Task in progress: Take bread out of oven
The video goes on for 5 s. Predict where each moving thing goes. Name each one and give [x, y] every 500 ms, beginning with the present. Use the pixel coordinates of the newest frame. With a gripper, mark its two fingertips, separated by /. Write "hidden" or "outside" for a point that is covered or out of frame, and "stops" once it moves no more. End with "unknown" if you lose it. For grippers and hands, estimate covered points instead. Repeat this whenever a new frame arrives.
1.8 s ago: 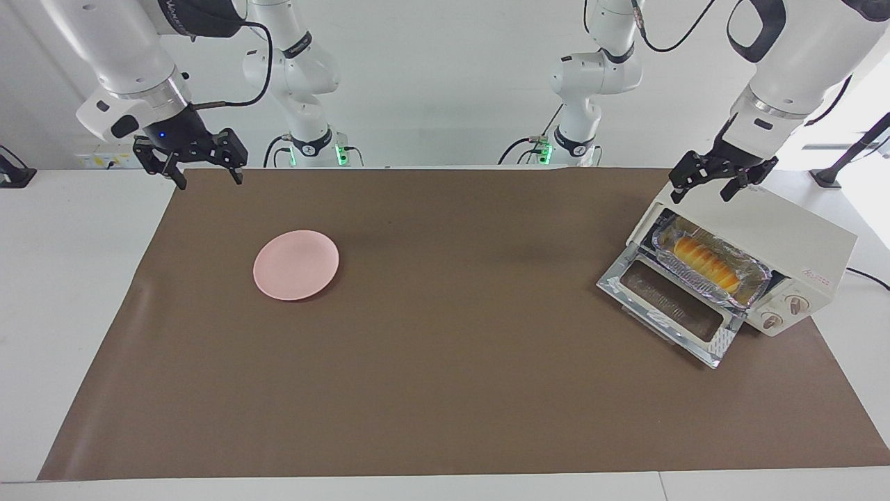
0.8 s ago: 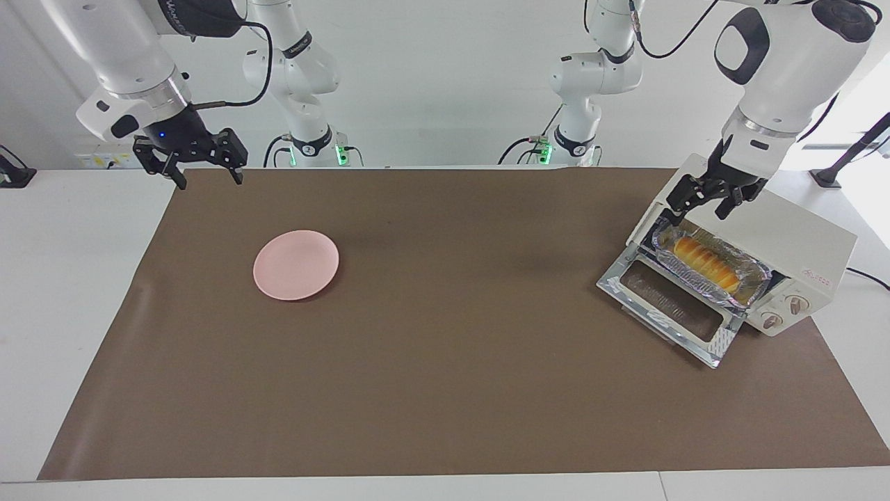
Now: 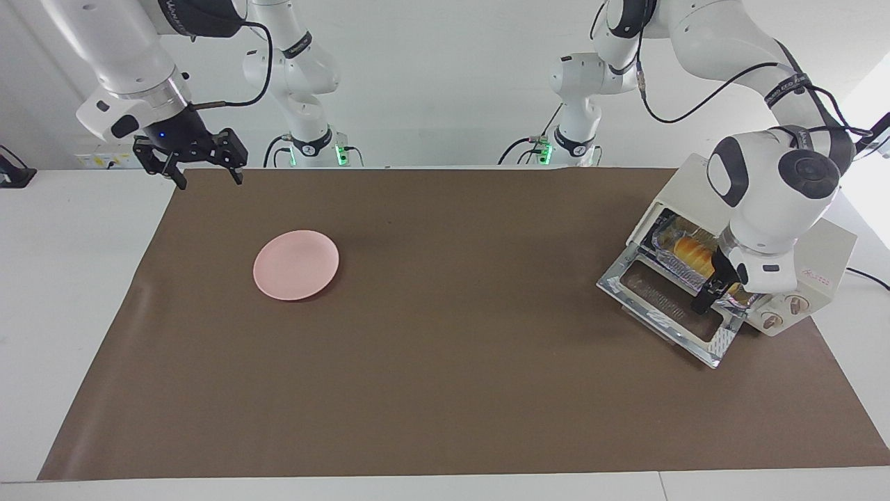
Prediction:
foil tray: [708, 264] [708, 264] [707, 265] [696, 274] [624, 282] [537, 286] [490, 291] stops
yellow bread loaf: [705, 263] [705, 263] [704, 265] [692, 276] [620, 287] [532, 292] [488, 296] stops
robot's left gripper: [700, 310]/[724, 282] [687, 305]/[710, 277] [676, 306]/[696, 280] [676, 299]/[682, 293] [612, 306]/[613, 305] [478, 285]/[479, 285] [462, 294]/[464, 294] [474, 303]/[506, 301] [614, 258]/[653, 245] [658, 192]/[700, 182] [677, 177]/[717, 166]
robot's right gripper: [186, 185]/[238, 180] [186, 185]/[238, 180] [186, 185]/[238, 180] [186, 185]/[238, 180] [186, 185]/[238, 180] [186, 185]/[238, 180] [186, 185]/[238, 180] [189, 184]/[241, 179] [280, 210]/[329, 206] [381, 259]/[423, 260] [424, 293]/[464, 297]

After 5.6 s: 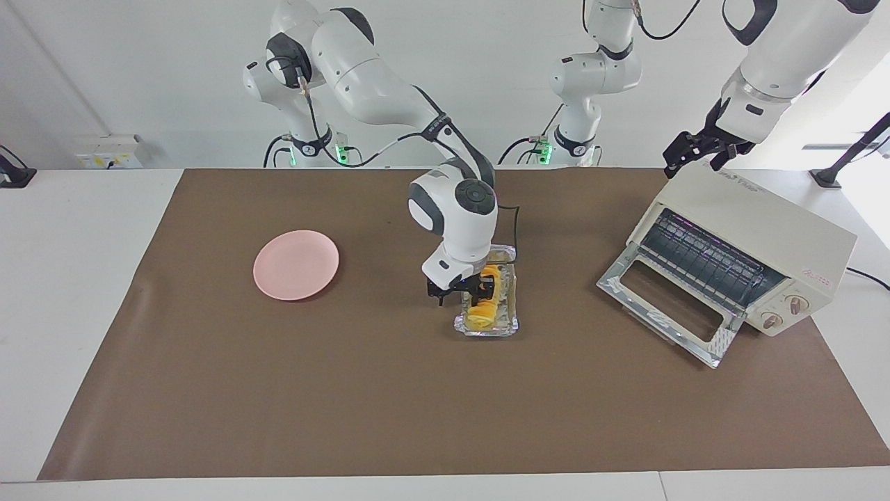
foil tray: [487, 291] [470, 296] [394, 317] [296, 355] [296, 366] stops
yellow bread loaf: [485, 298] [469, 302] [396, 320] [302, 357] [302, 369] [301, 365] [294, 343] [288, 321] [293, 296] [306, 269] [308, 265]
robot's right gripper: [441, 304]/[472, 306] [453, 308]/[453, 309] [372, 331]/[372, 331] [268, 381]/[269, 380] [261, 377]/[279, 374] [272, 369]/[314, 362] [288, 370]/[310, 366] [285, 343]/[289, 342] [292, 266]/[296, 266] [305, 264]/[308, 264] [293, 258]/[312, 256]

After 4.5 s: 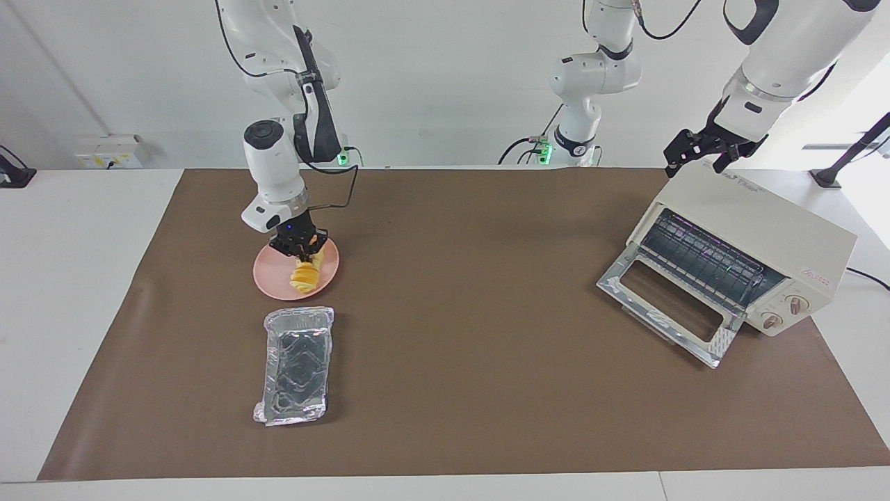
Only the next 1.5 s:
robot's right gripper: [305, 264]/[309, 264] [290, 255]/[312, 253] [226, 201]/[277, 194] [201, 188]/[253, 182]

